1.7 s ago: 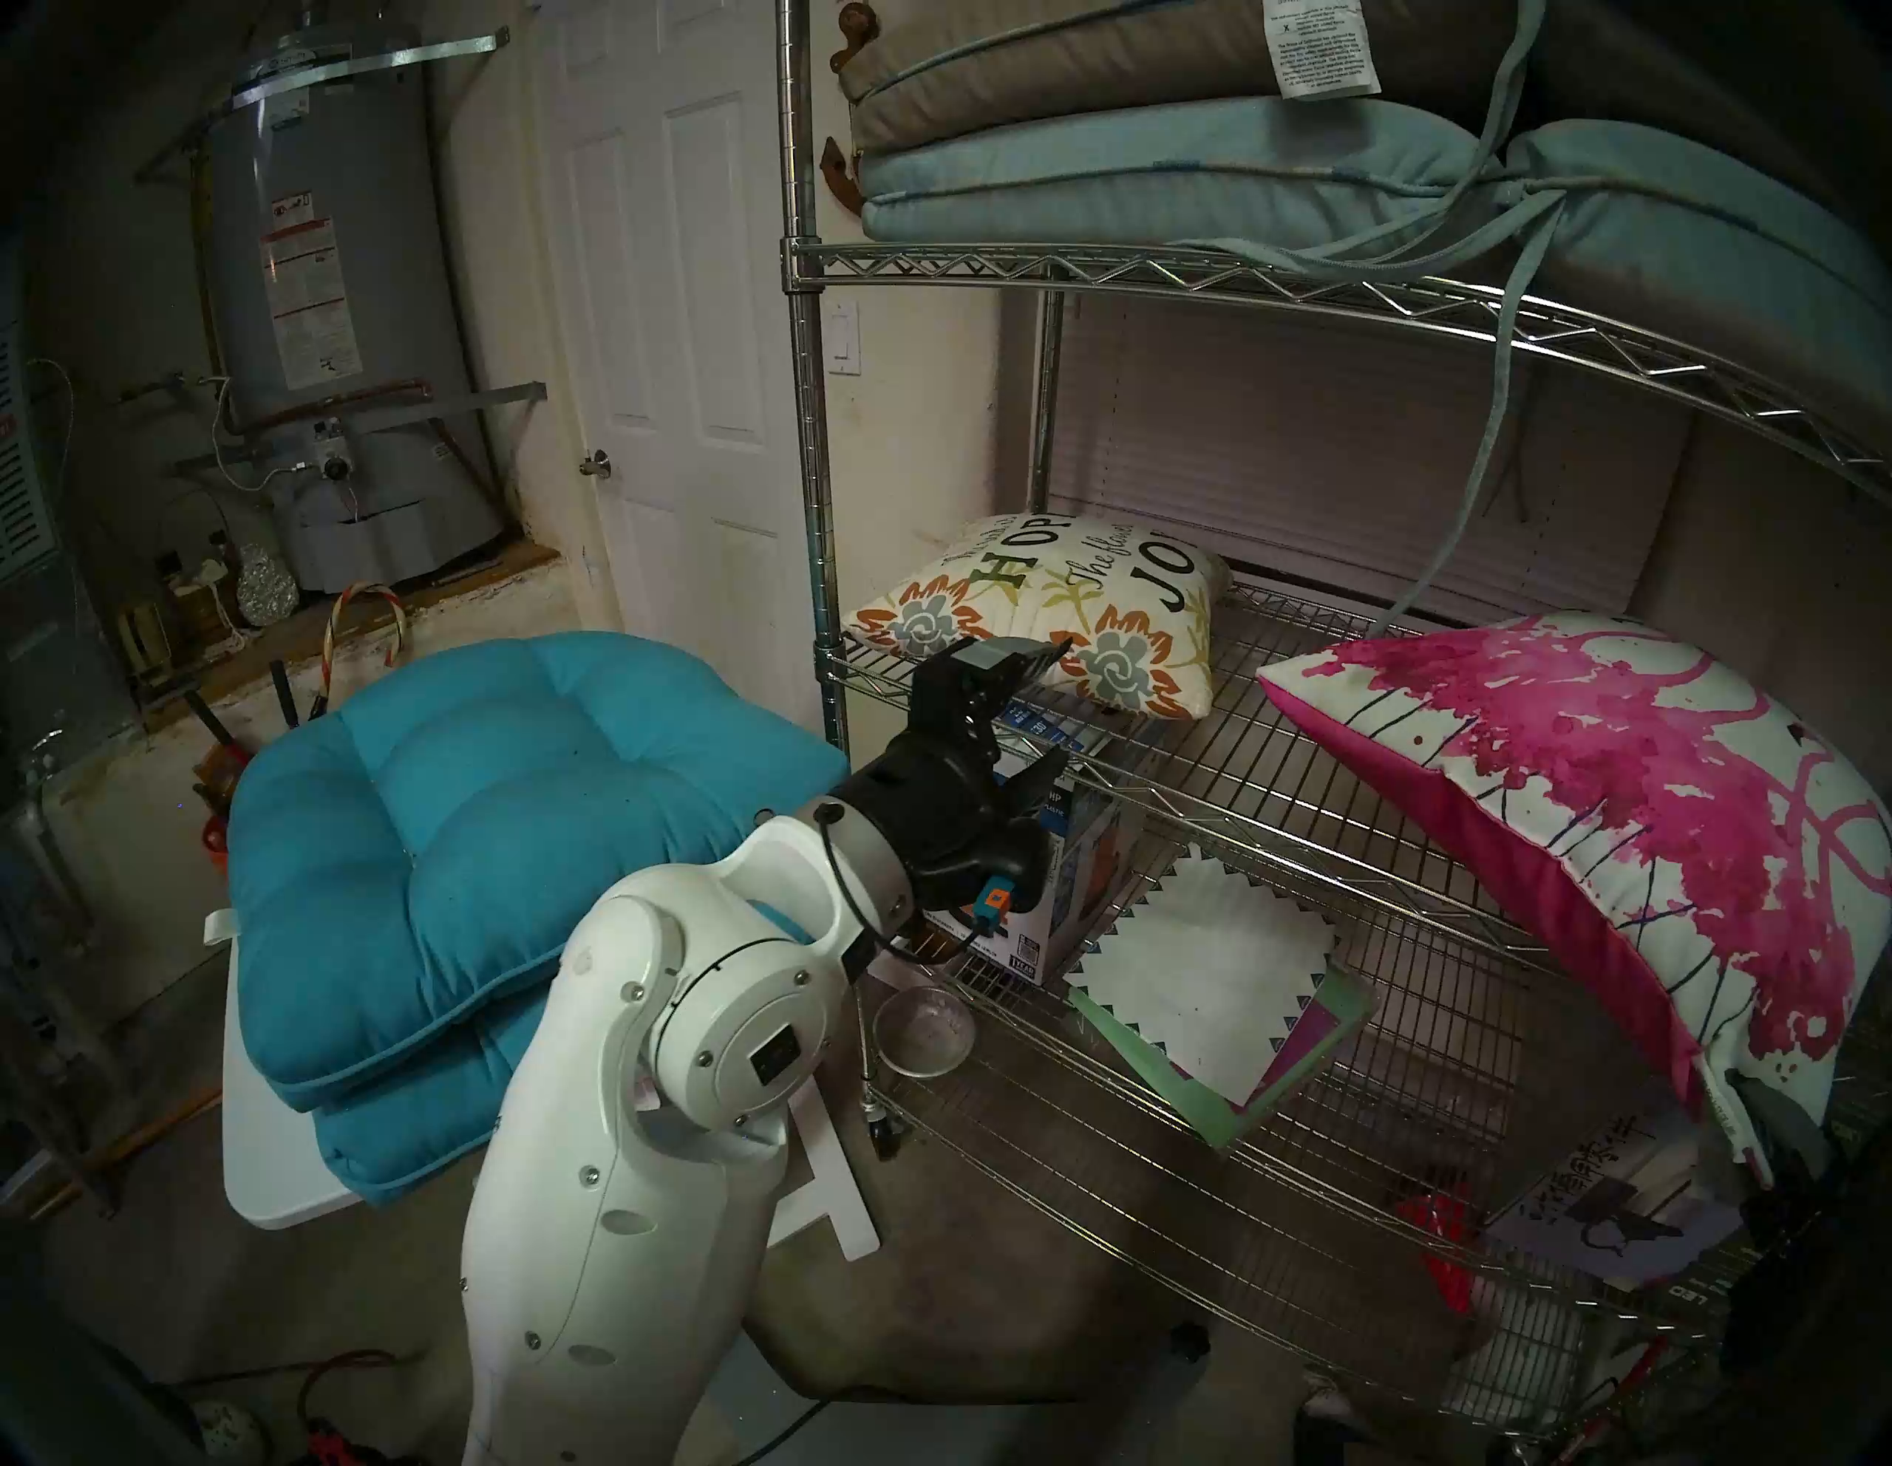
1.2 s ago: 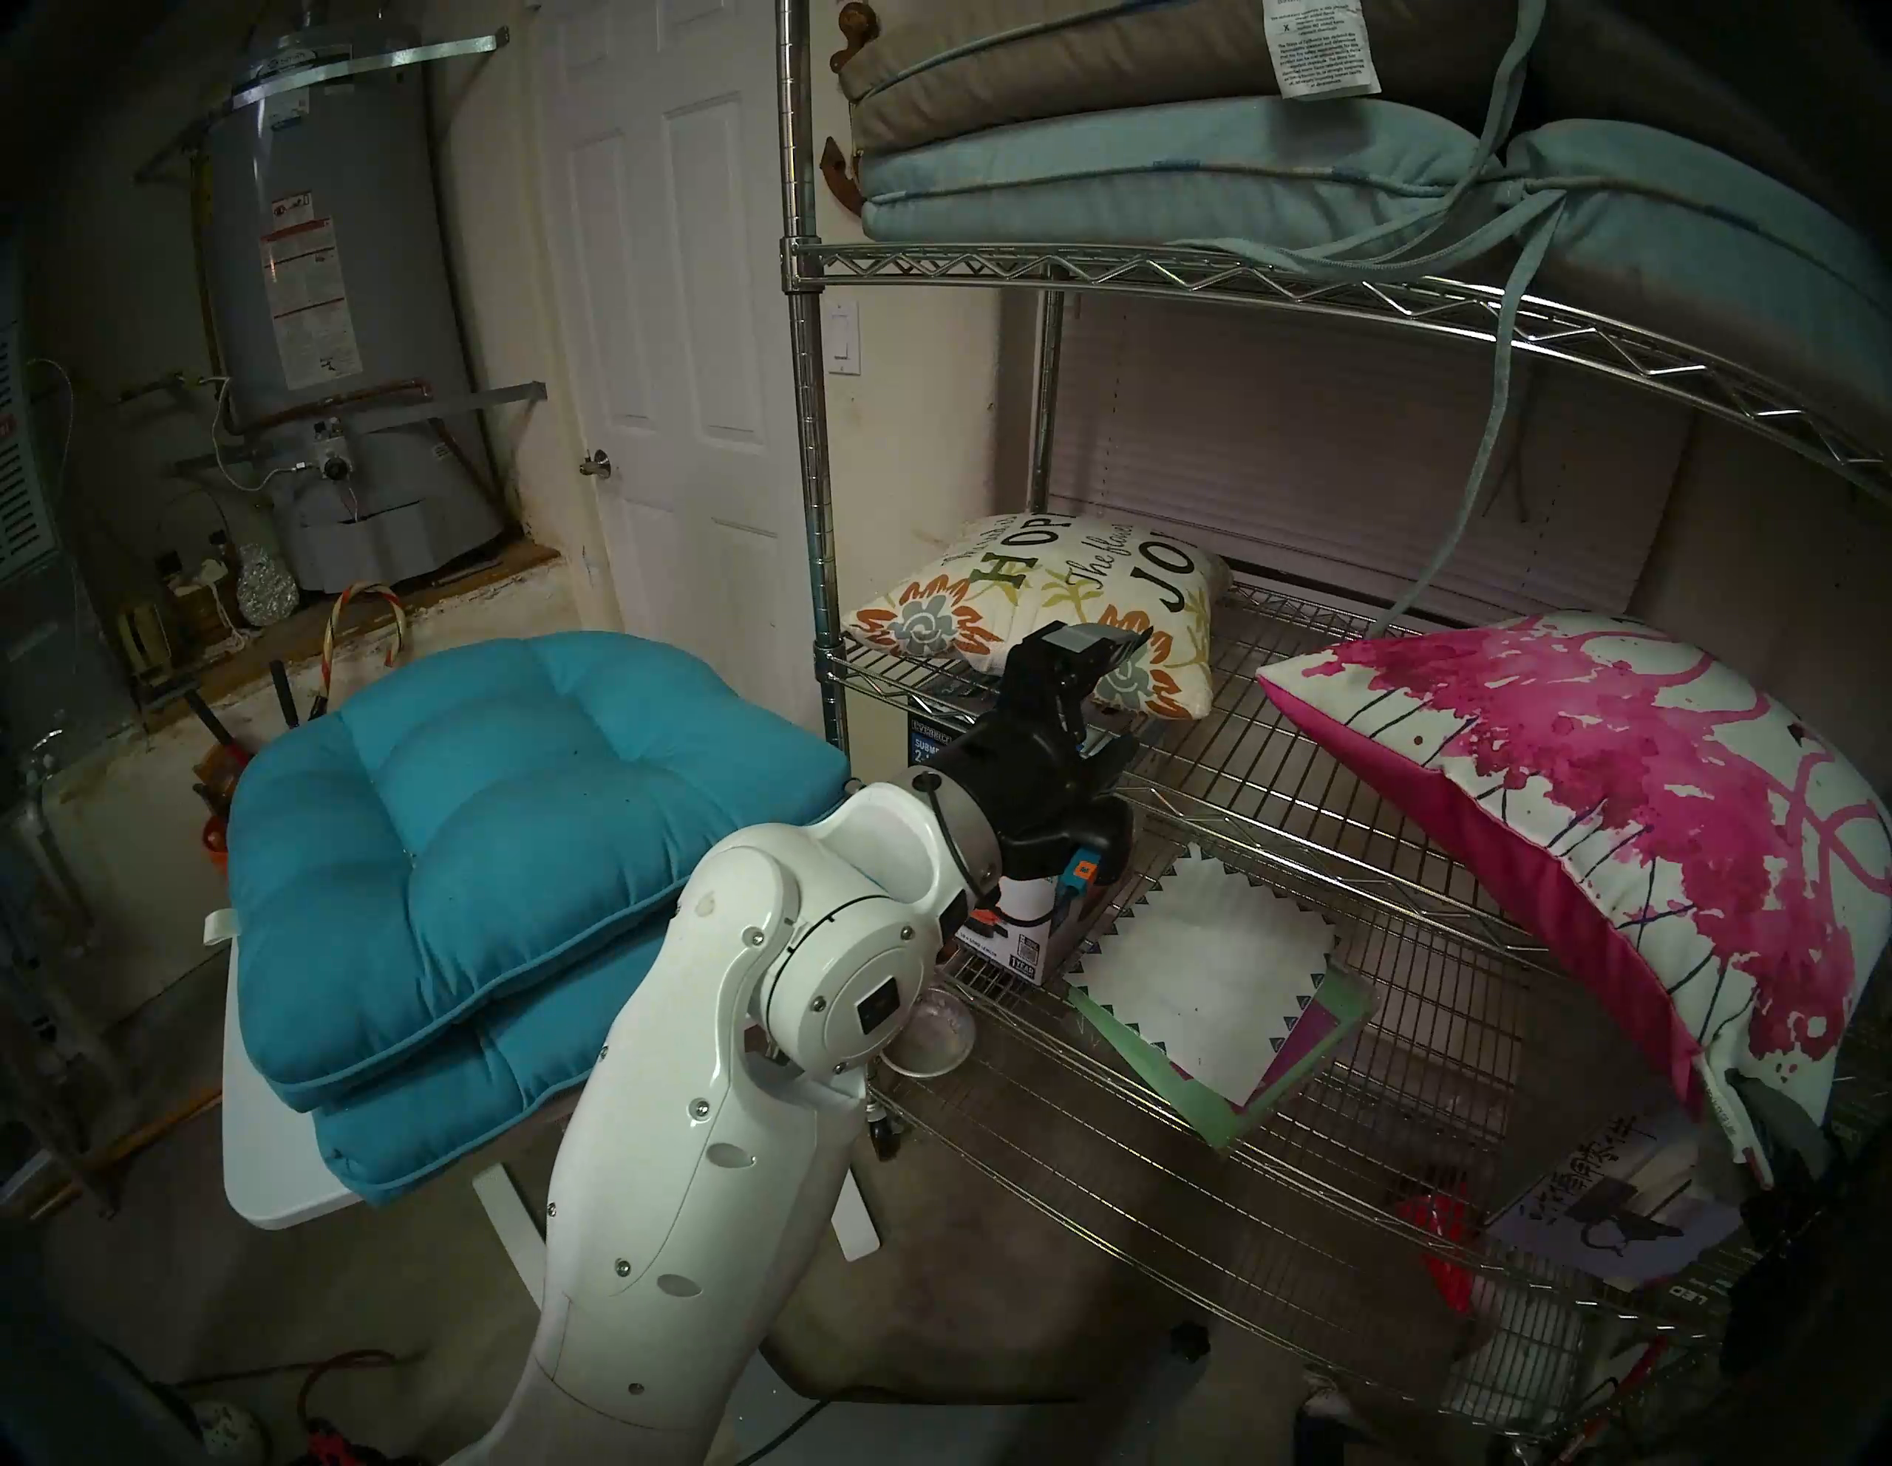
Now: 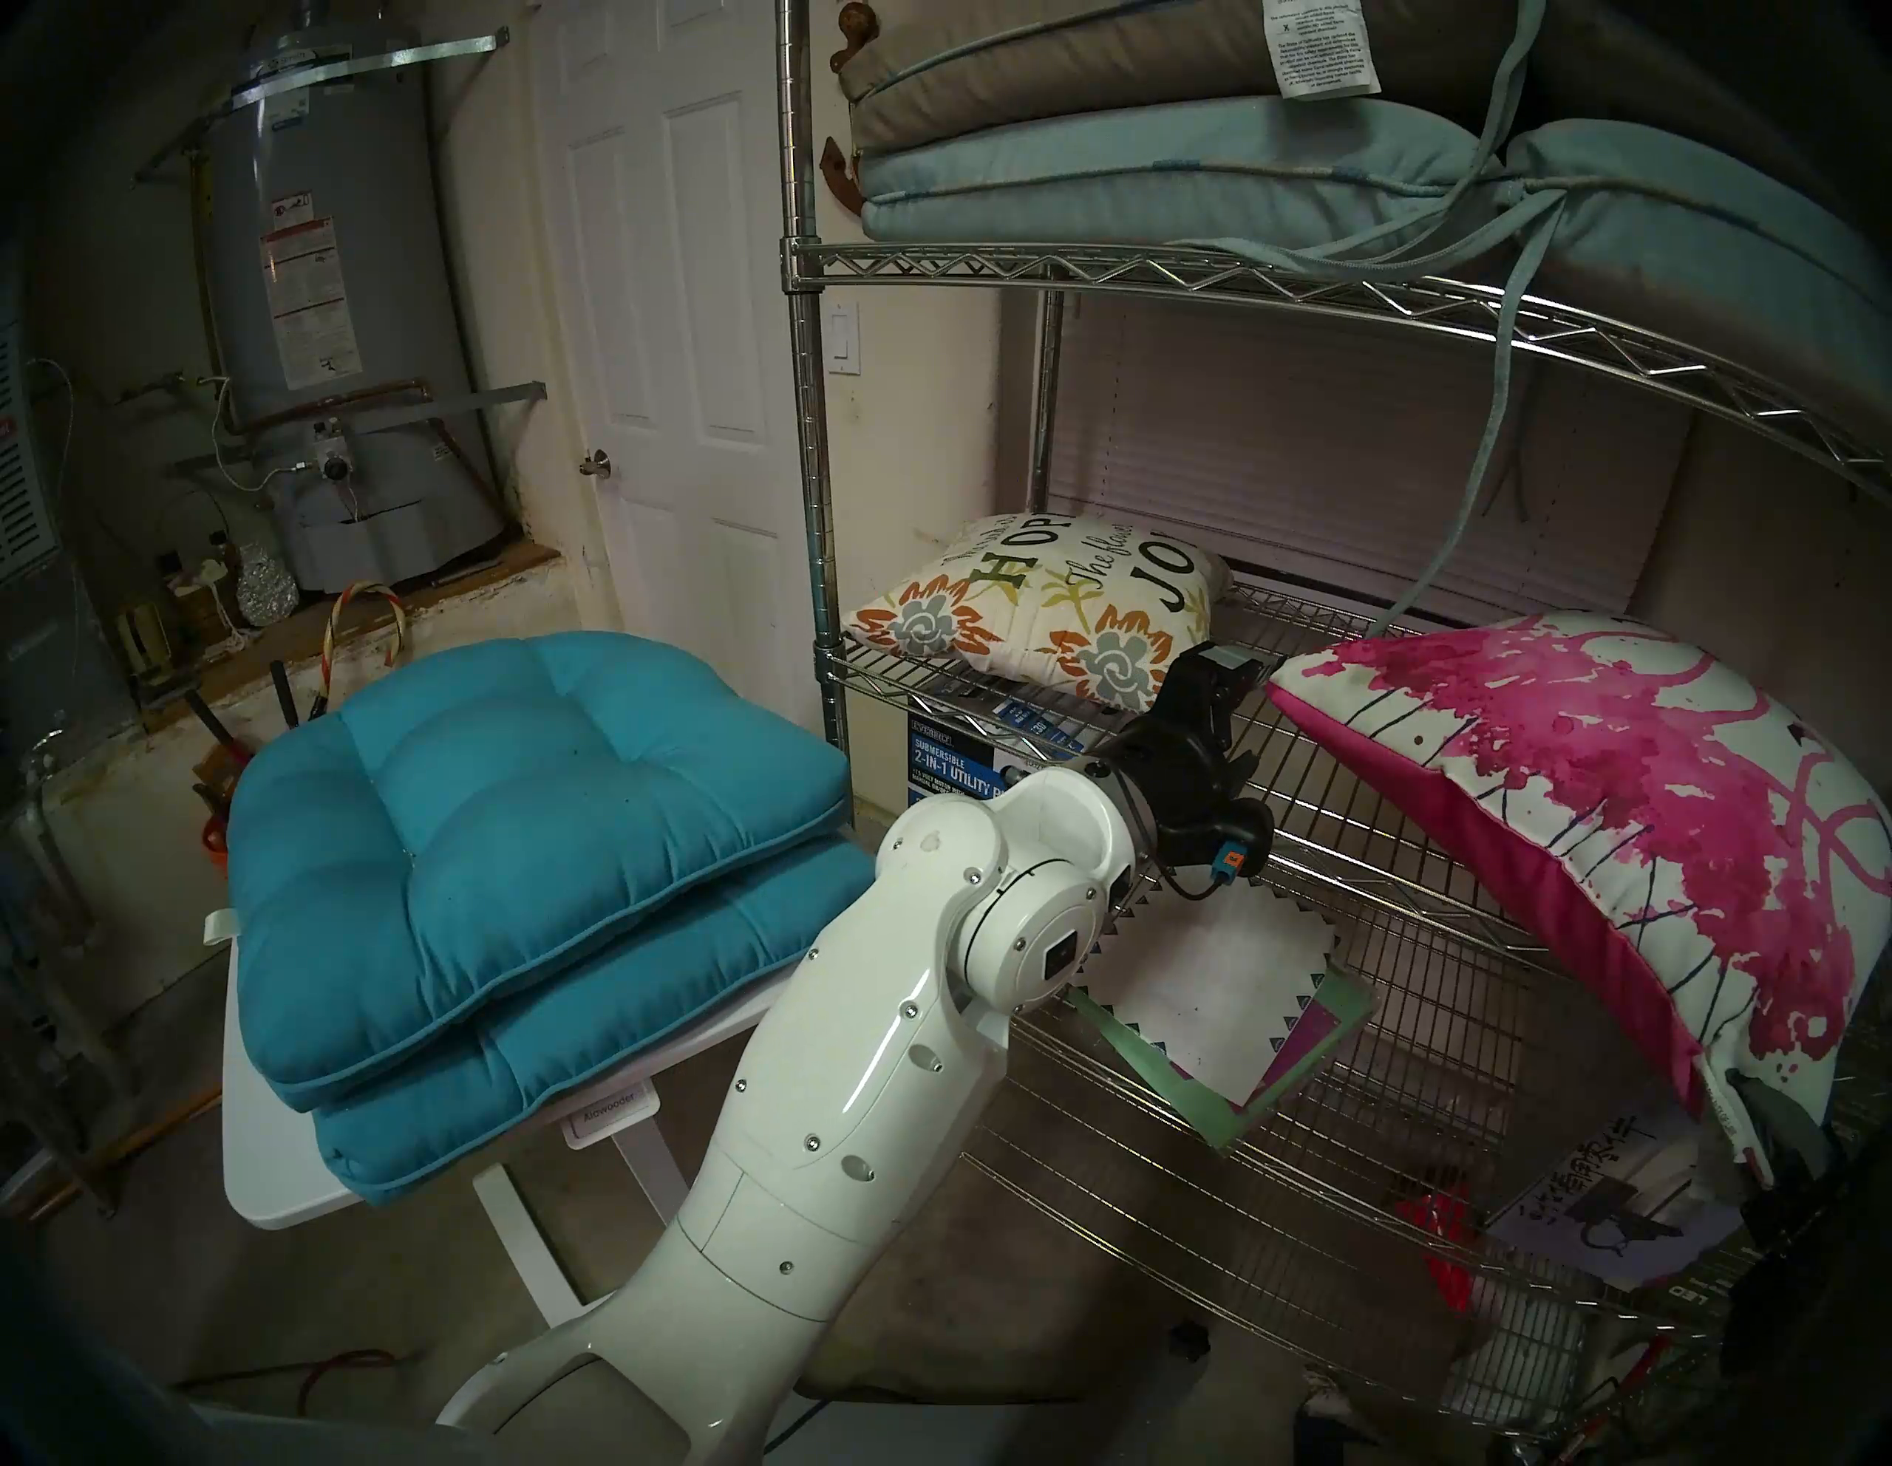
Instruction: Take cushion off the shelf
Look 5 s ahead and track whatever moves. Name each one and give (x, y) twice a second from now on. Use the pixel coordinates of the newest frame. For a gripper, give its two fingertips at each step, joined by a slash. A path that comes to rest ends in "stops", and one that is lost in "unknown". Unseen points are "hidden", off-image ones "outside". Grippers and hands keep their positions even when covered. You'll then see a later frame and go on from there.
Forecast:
pink and white cushion: (1620, 836) (1629, 838) (1638, 839) (1644, 835) (1635, 827) (1590, 823) (1563, 819) (1539, 797) (1508, 773) (1496, 748) (1504, 729)
robot's left gripper: (1274, 668)/(1253, 761) (1304, 670)/(1278, 758) (1343, 660)/(1310, 745) (1388, 637)/(1350, 721) (1366, 662)/(1364, 670) (1300, 670)/(1299, 677) (1260, 682)/(1259, 690) (1235, 643)/(1235, 652) (1211, 628)/(1211, 636) (1174, 592)/(1174, 601) (1223, 553)/(1223, 563)
robot's right gripper: (1704, 1072)/(1701, 1077) (1704, 1071)/(1702, 1077) (1705, 1071)/(1702, 1077) (1705, 1071)/(1702, 1076) (1704, 1072)/(1702, 1077) (1704, 1071)/(1702, 1076) (1703, 1069)/(1700, 1074) (1706, 1049)/(1703, 1054) (1712, 1015)/(1708, 1021) (1721, 975)/(1718, 981) (1738, 959)/(1736, 965)

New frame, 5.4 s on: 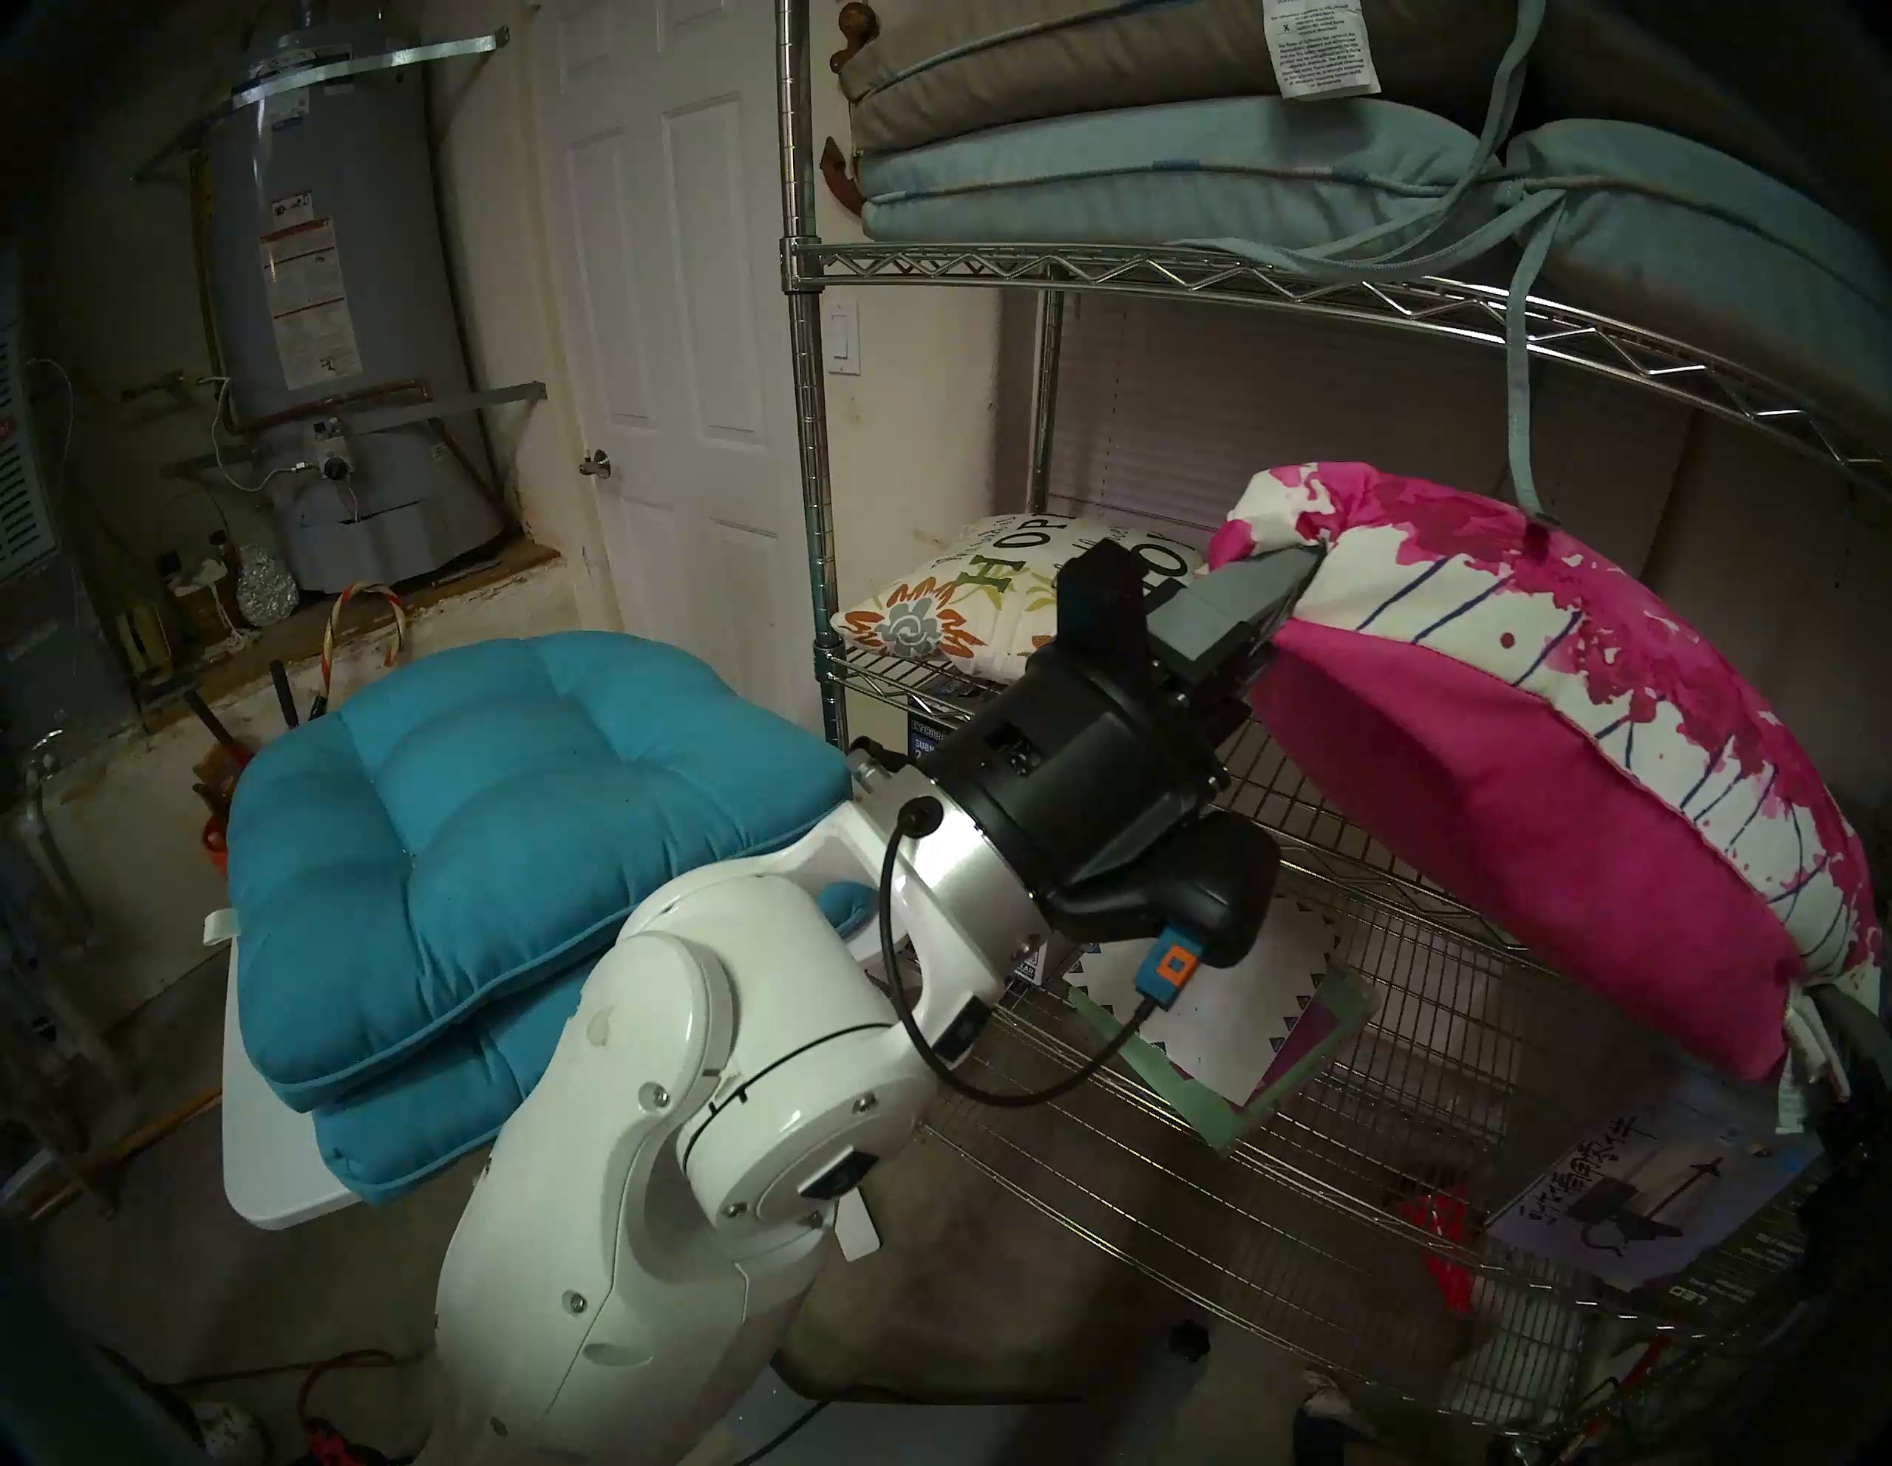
pink and white cushion: (1558, 736) (1593, 786) (1605, 768) (1602, 730) (1552, 641) (1520, 587) (1484, 542) (1445, 504) (1386, 484) (1315, 472) (1214, 471)
robot's left gripper: (1305, 560)/(1304, 571) (1386, 651)/(1383, 662) (1413, 601)/(1409, 613) (1415, 516)/(1412, 529) (1316, 295)/(1315, 310) (1295, 143)/(1295, 156) (1254, 34)/(1256, 46) outside outside outside outside
robot's right gripper: outside outside outside outside outside outside outside outside outside outside (1769, 741)/(1767, 746)

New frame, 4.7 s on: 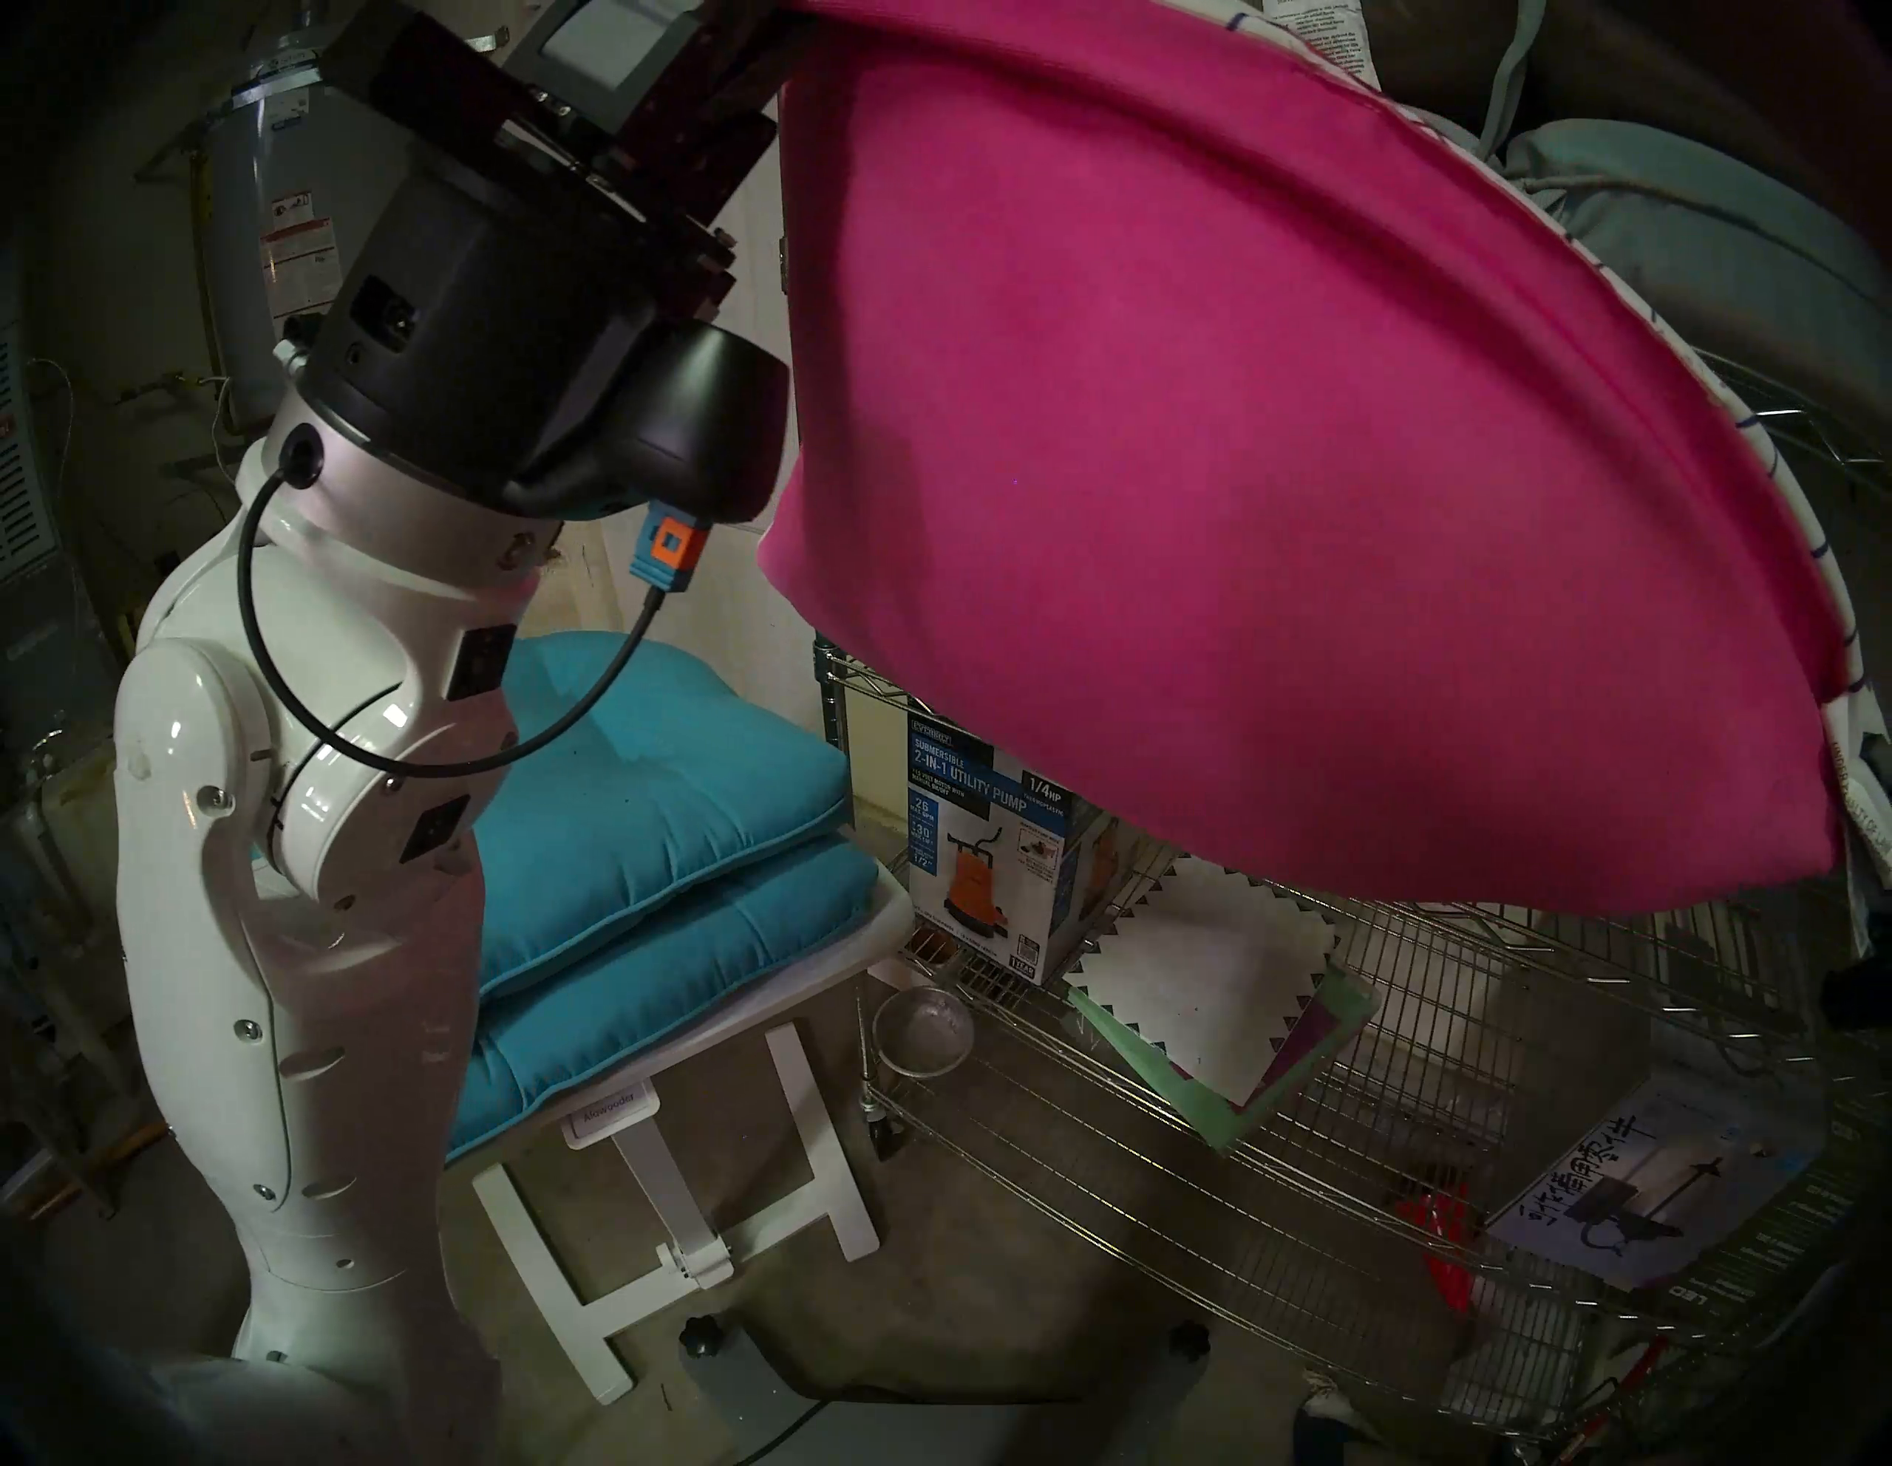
pink and white cushion: (1283, 467) (1168, 473) (1067, 511) (967, 550) (866, 588) (759, 607) (674, 638) (630, 681) (595, 677) (443, 651) (275, 669)
robot's left gripper: outside outside outside outside outside/(360, 155) outside stops
robot's right gripper: outside (1755, 737)/(1749, 743) (1670, 745)/(1660, 751) (1564, 752)/(1554, 758) (1450, 736)/(1441, 742) (1292, 703)/(1286, 709) (1168, 660)/(1165, 665) (1114, 623)/(1113, 629) (1112, 556)/(1110, 561) (1131, 529)/(1130, 534) (1149, 527)/(1148, 531)

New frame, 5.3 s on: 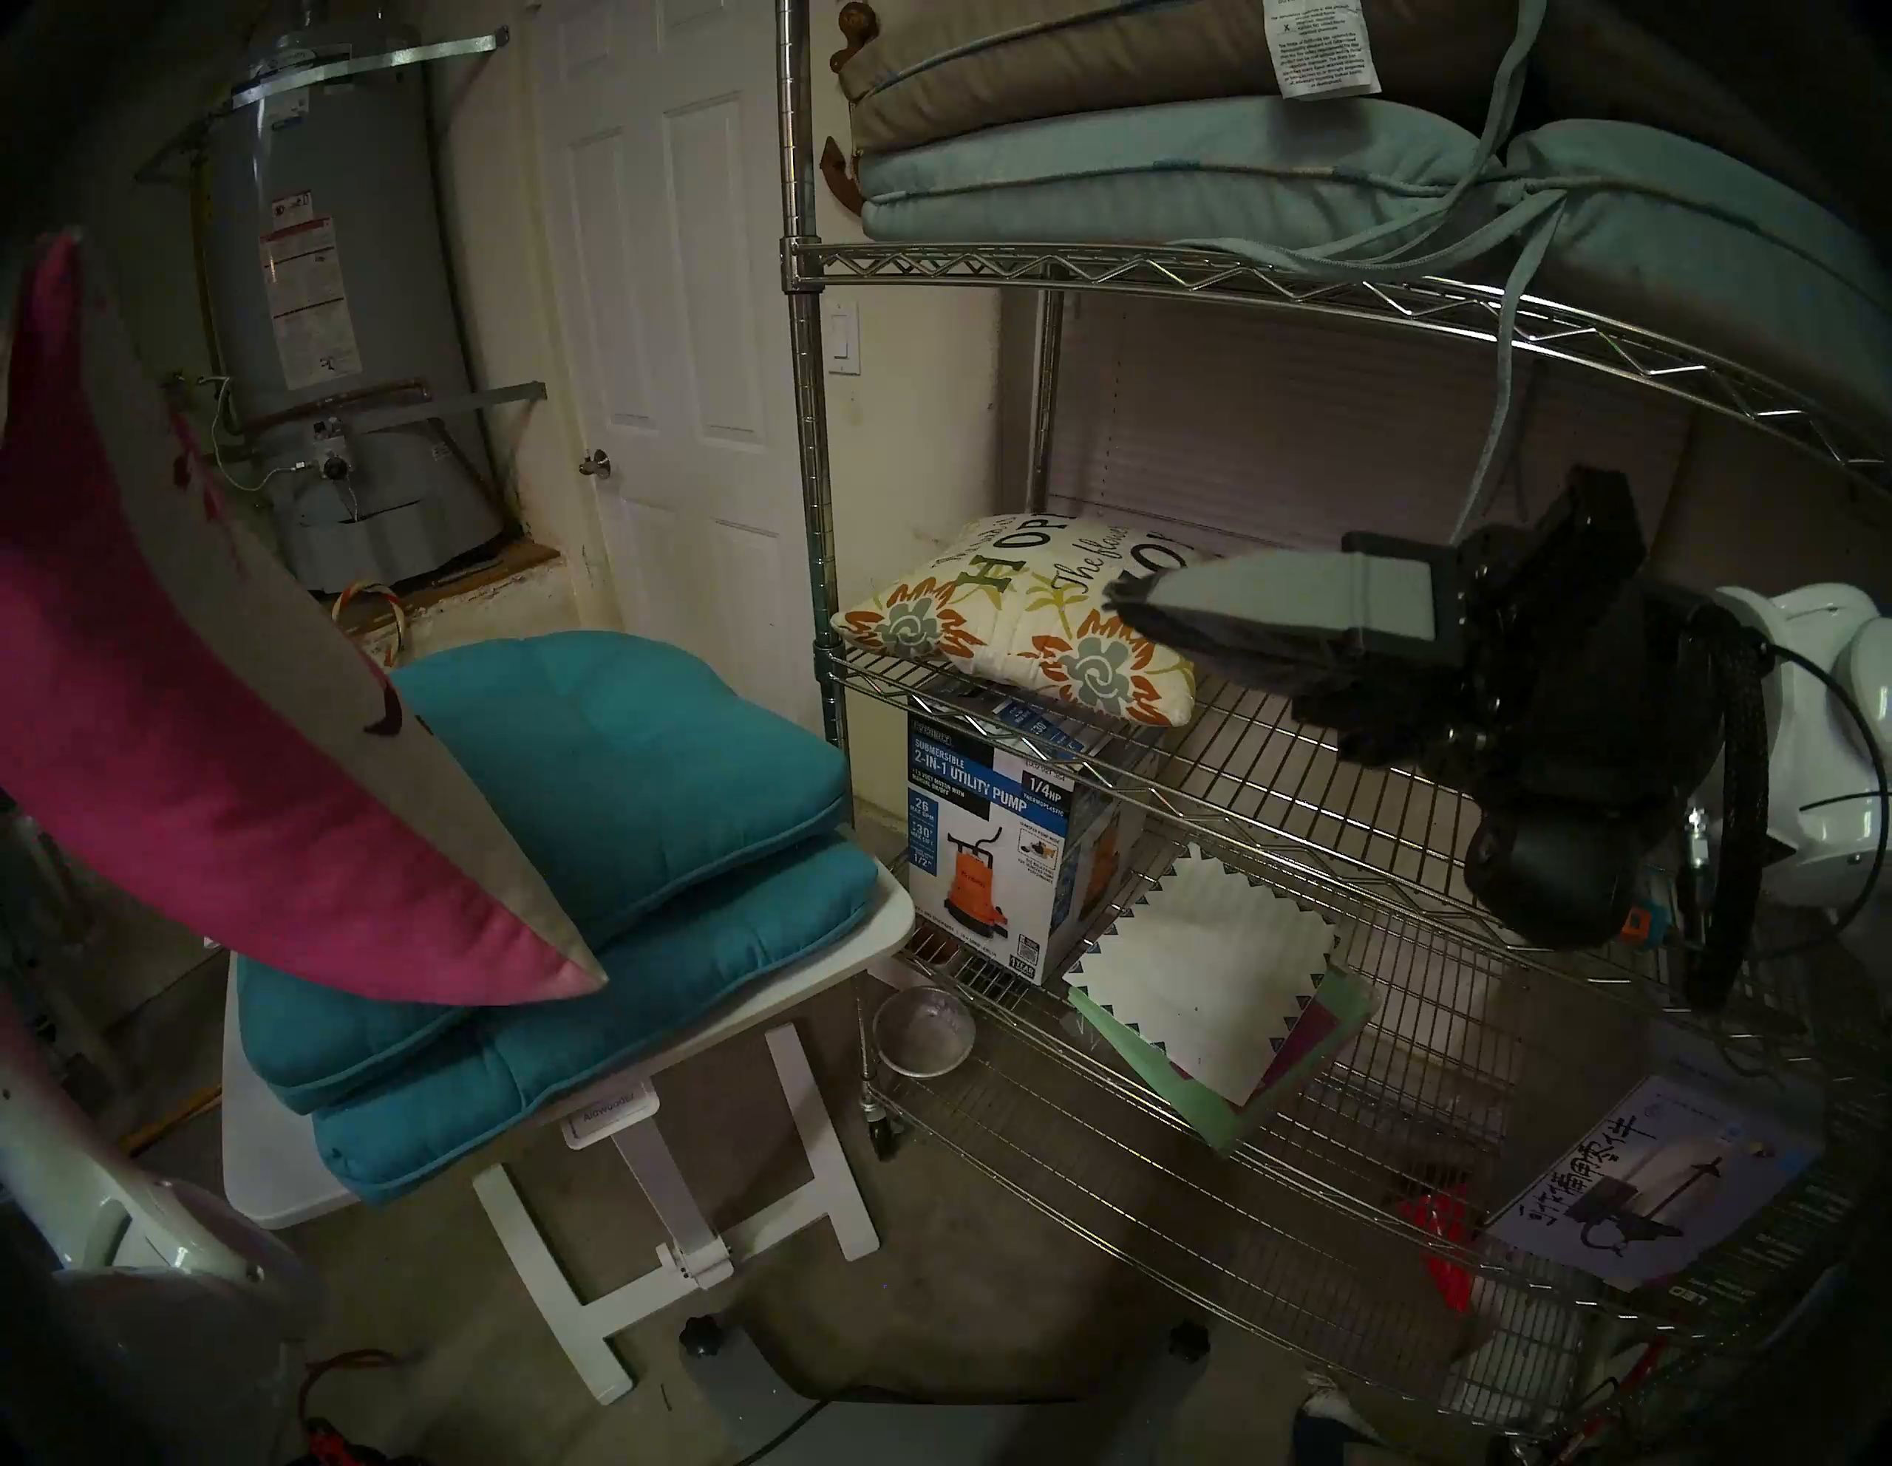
pink and white cushion: (195, 703) (260, 636) (334, 627) (364, 634) (384, 636) (488, 621) (482, 644) stops
robot's left gripper: outside outside outside (164, 479)/(164, 482) (173, 501)/(175, 506) (175, 476)/(194, 549) (179, 441)/(193, 510) outside/(204, 378) outside/(250, 302) outside/(324, 255) (343, 193)/(389, 268)
robot's right gripper: (1135, 600)/(1134, 605) (1132, 840)/(1131, 845) (1199, 918)/(1197, 923) (1305, 949)/(1303, 953) (1424, 961)/(1421, 966) (1542, 939)/(1539, 943) (1622, 943)/(1619, 947) (1661, 960)/(1657, 964) (1693, 979)/(1690, 982) (1735, 970)/(1733, 974) outside

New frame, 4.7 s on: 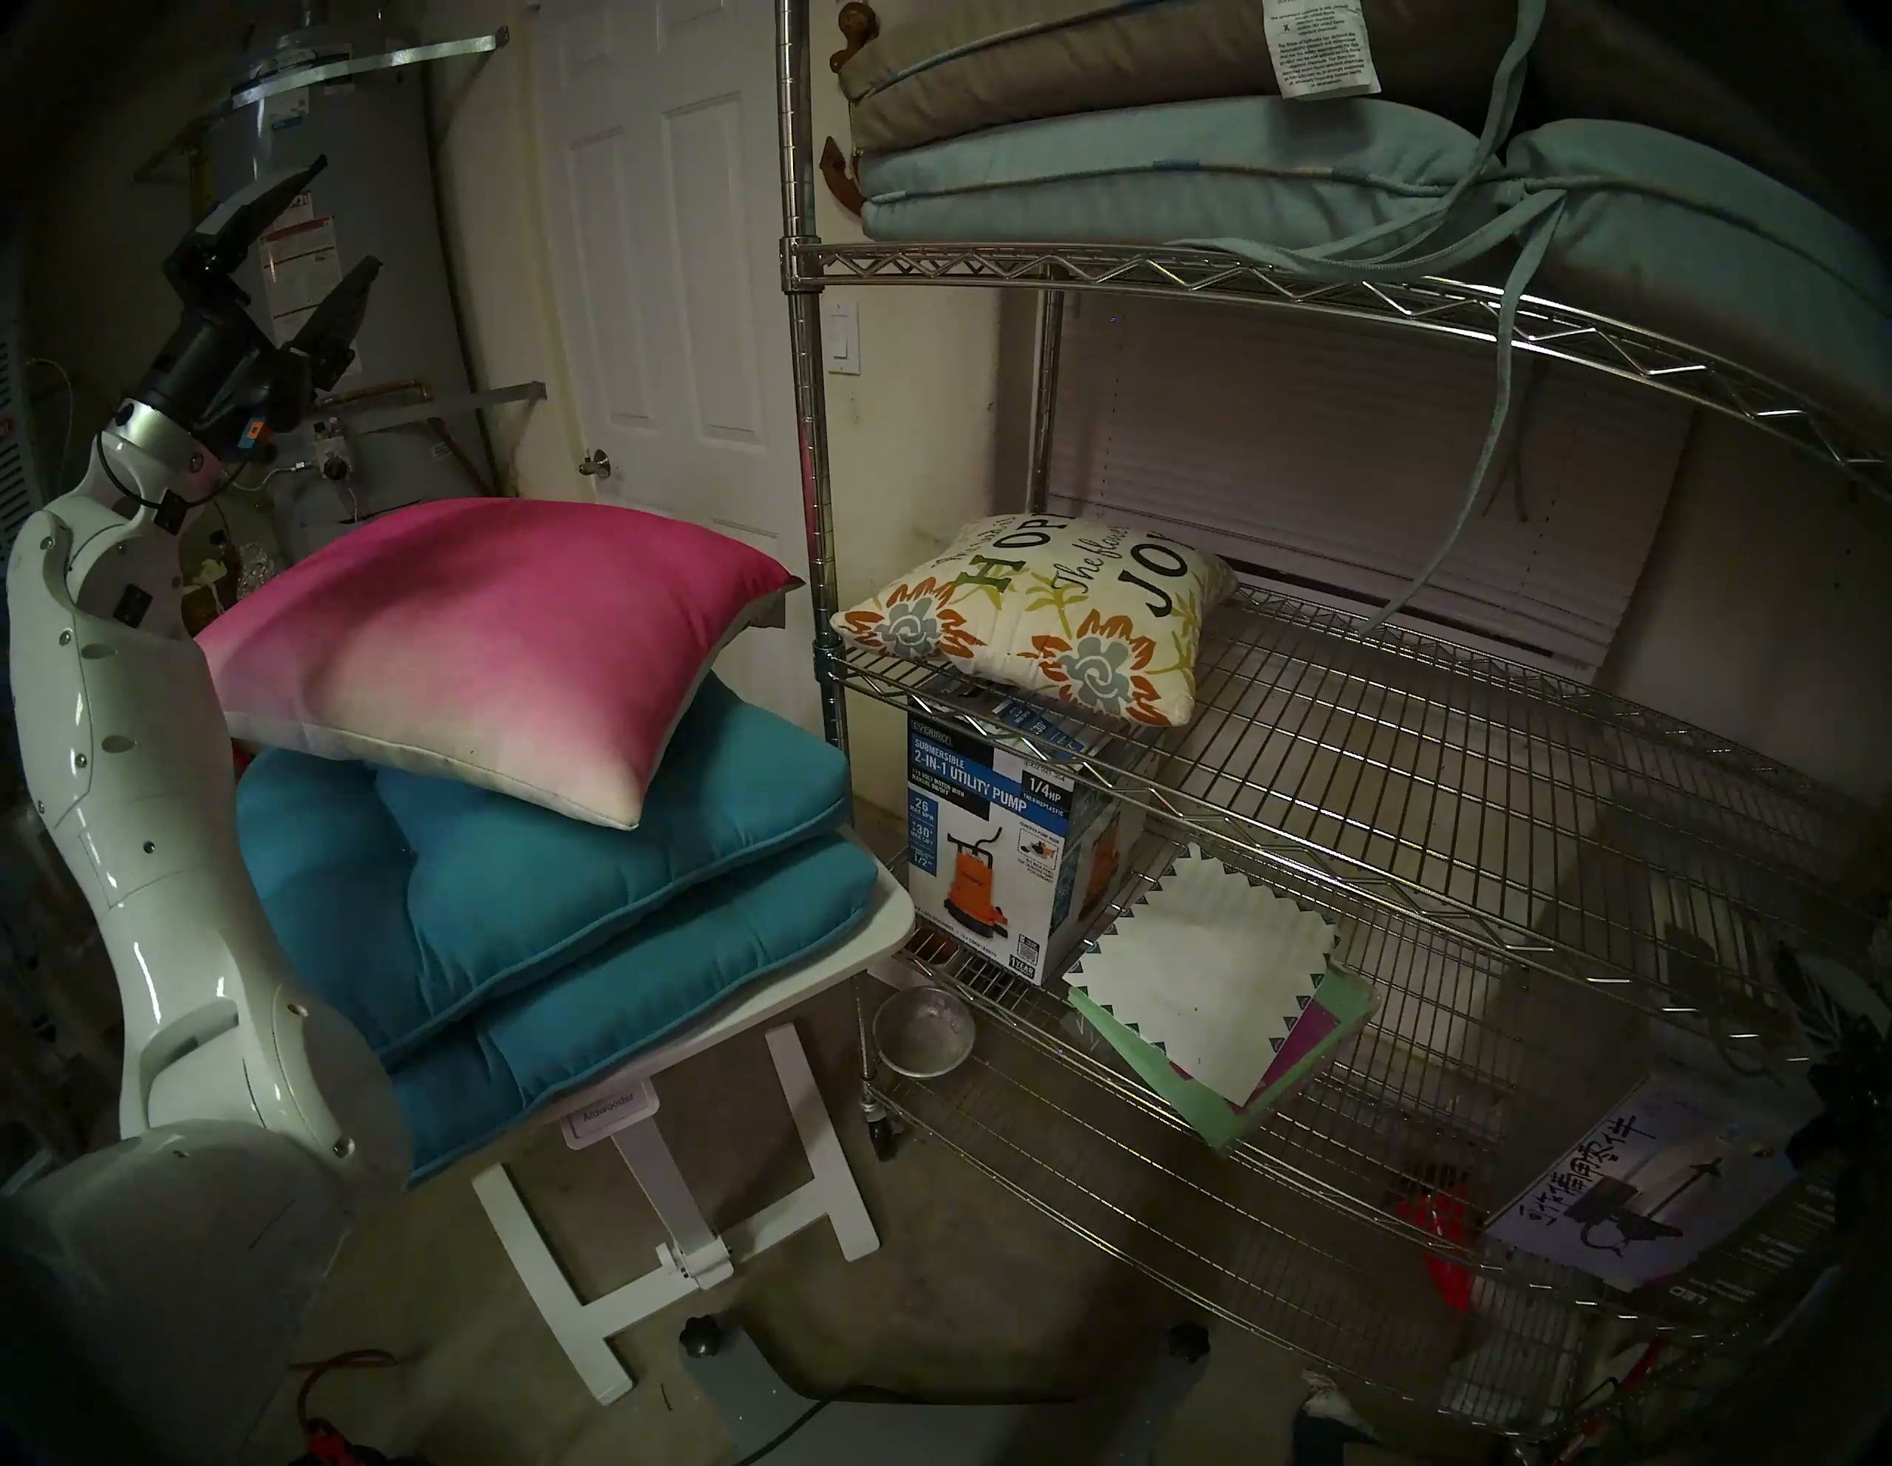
robot's left gripper: (330, 189)/(357, 252) (343, 209)/(398, 289) (349, 281)/(421, 375) (370, 346)/(452, 450) (481, 440)/(554, 547) (587, 475)/(645, 583) (681, 476)/(730, 582) (750, 521)/(790, 619) (820, 543)/(851, 638) (877, 575)/(901, 666) (930, 592)/(946, 680)
robot's right gripper: (1745, 950)/(1744, 954) outside stops

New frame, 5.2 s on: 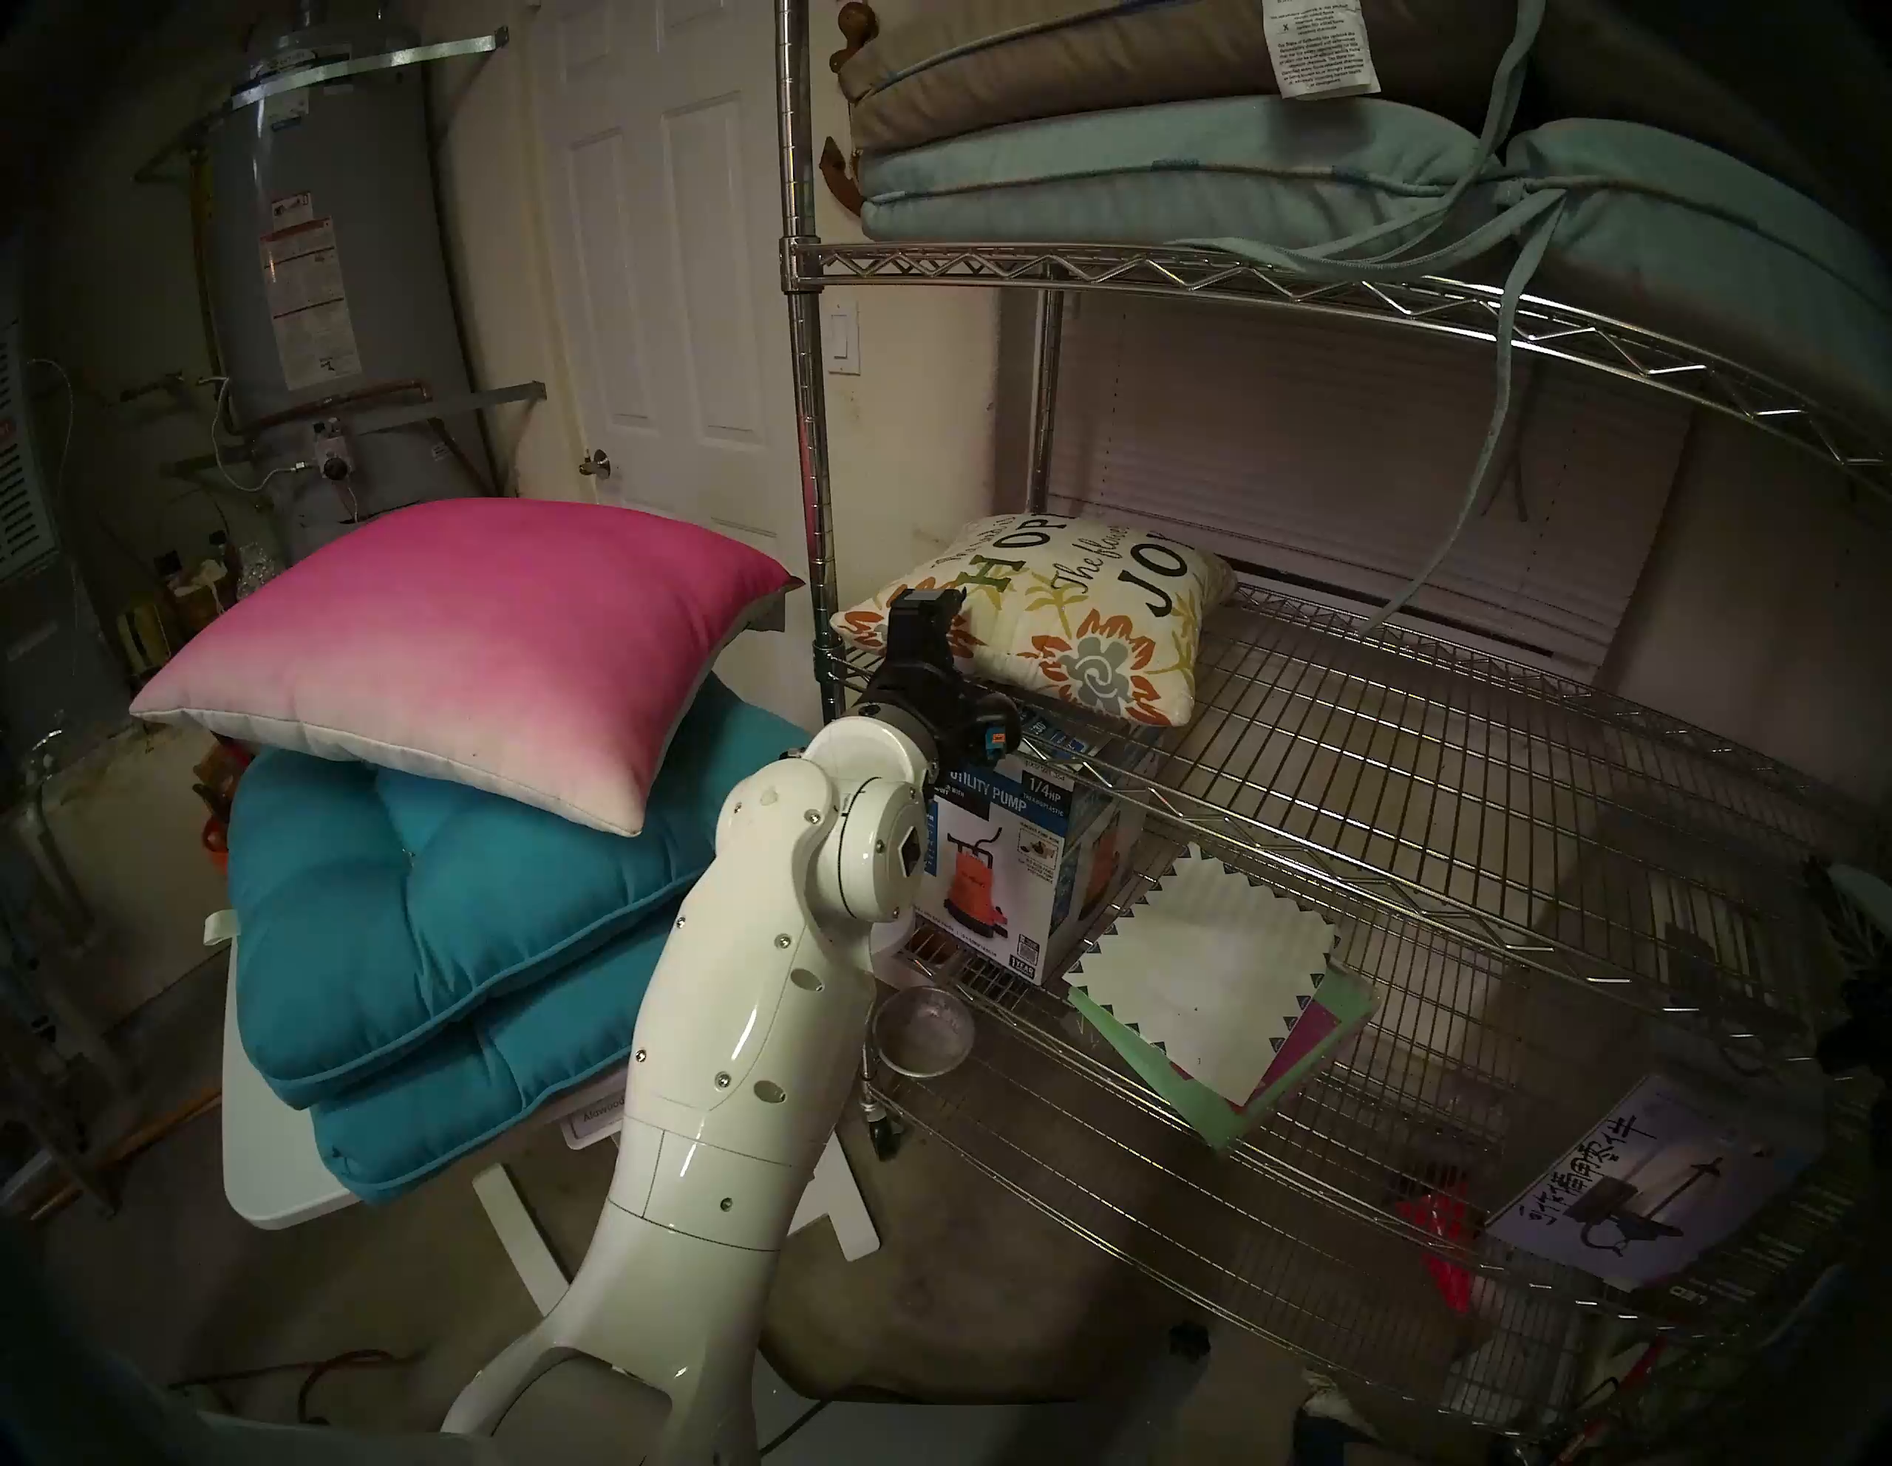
floral cushion with lettering: (1044, 615) (1045, 613) (1048, 605) (1041, 600) (1024, 593) (1003, 574) (978, 554) (951, 529) (915, 508) (874, 485) (843, 461)
robot's left gripper: (957, 599)/(969, 685) (997, 593)/(1003, 677) (1005, 573)/(1010, 654) (998, 595)/(999, 603) (1000, 569)/(1001, 577) (958, 512)/(959, 521) (938, 475)/(940, 484) (909, 431)/(912, 441) (861, 403)/(864, 414) (784, 341)/(789, 354) (665, 242)/(671, 256)

